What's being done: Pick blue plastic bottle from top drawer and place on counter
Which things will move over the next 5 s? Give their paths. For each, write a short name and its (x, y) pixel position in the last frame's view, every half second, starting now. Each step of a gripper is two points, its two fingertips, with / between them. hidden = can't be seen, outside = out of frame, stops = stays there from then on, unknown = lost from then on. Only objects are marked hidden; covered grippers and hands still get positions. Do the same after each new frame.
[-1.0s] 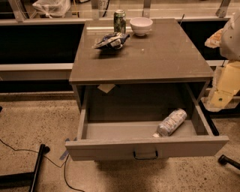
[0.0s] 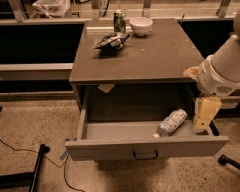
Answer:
robot gripper with yellow fingers: (185, 73)/(198, 131) (181, 73)/(197, 128) (172, 70)/(192, 120) (166, 73)/(194, 115) (166, 74)/(196, 113) (169, 74)/(198, 111) (178, 74)/(203, 108) (177, 82)/(205, 115) (176, 93)/(203, 122) (171, 101)/(197, 126) (165, 110)/(190, 131)

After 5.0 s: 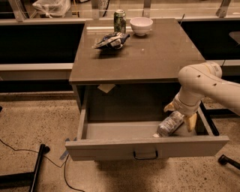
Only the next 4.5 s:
clear plastic bottle with blue label: (171, 123) (172, 125) (171, 122) (171, 111) (173, 86) (164, 74) (155, 64) (150, 55) (149, 48) (150, 54)
robot gripper with yellow fingers: (165, 110)/(190, 131) (168, 117)/(182, 130) (168, 112)/(183, 125) (170, 99)/(185, 114) (174, 74)/(188, 91) (165, 61)/(178, 76) (156, 53)/(166, 68) (152, 43)/(163, 58) (151, 38)/(160, 52) (149, 37)/(161, 63)

